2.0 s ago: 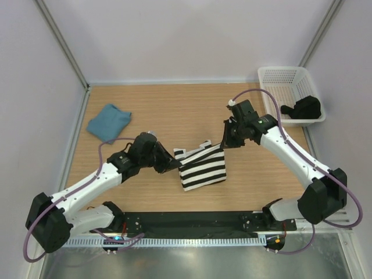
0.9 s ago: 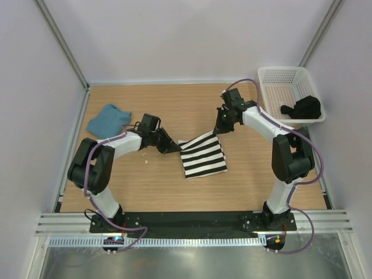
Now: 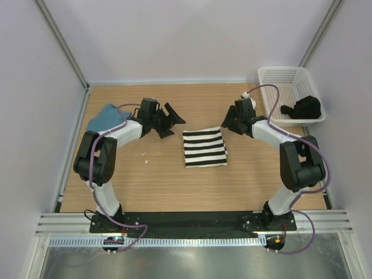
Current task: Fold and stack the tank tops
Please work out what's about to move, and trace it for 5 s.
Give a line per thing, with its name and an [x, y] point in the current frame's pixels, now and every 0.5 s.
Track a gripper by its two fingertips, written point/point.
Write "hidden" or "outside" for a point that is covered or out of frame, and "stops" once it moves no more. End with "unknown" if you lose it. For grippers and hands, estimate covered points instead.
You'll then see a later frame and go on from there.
blue tank top: [109, 123] [109, 123] [109, 123] [109, 123] [109, 123] [109, 123] [109, 123] [109, 123] [109, 123] [109, 123] [122, 130]
robot's left gripper: [175, 133]/[185, 122] [186, 138]/[189, 136] [185, 133]/[186, 133] [189, 126]/[190, 125] [192, 154]/[193, 153] [186, 158]/[187, 157] [157, 148]/[175, 144] [130, 131]/[145, 126] [119, 114]/[134, 112] [124, 121]/[132, 121] [137, 134]/[137, 134]
robot's right gripper: [222, 125]/[231, 129] [213, 135]/[213, 135] [215, 147]/[215, 147] [216, 131]/[216, 131] [211, 130]/[211, 130] [215, 128]/[215, 128] [223, 122]/[232, 128] [228, 139]/[240, 145] [225, 138]/[236, 144] stops

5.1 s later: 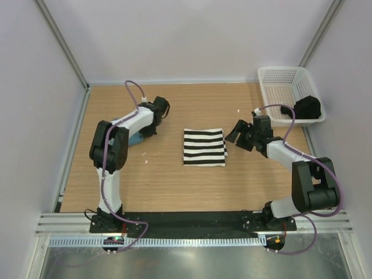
black-and-white striped tank top: [205, 148] [205, 148] [205, 148] [203, 147] [199, 145] [189, 138] [170, 125] [149, 127] [139, 131] [141, 133] [141, 130]
blue tank top: [126, 131] [141, 138] stops
robot's left gripper: [142, 137]/[143, 137] [159, 143]/[177, 144] [179, 149]/[195, 148] [186, 147]/[194, 145] [190, 146]/[190, 145] [181, 129]/[181, 129] [158, 119]/[158, 118] [132, 127]/[133, 127] [127, 135]/[127, 135] [128, 138]/[128, 137] [128, 132]/[129, 132]
robot's right gripper: [226, 139]/[236, 144] [226, 144]/[237, 149] [218, 145]/[226, 148] [216, 146]/[219, 147] [213, 147]/[213, 147] [203, 132]/[203, 132] [184, 113]/[184, 113] [158, 122]/[158, 122] [152, 125]/[152, 125] [153, 128]/[153, 128] [154, 122]/[154, 122]

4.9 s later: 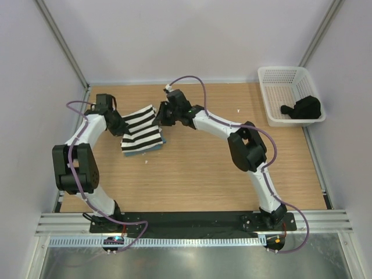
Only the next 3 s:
robot's left gripper: [128, 133]/[128, 132] [128, 134]/[129, 134] [114, 139]/[126, 131] [123, 124]/[125, 122] [125, 135]/[129, 132] [131, 140]/[147, 132] [135, 158]/[152, 155]
robot's right gripper: [154, 124]/[155, 124] [155, 126]/[155, 126] [156, 127]/[163, 127] [148, 123]/[149, 123] [154, 137]/[155, 137] [183, 127]/[197, 125] [229, 151]/[247, 152]

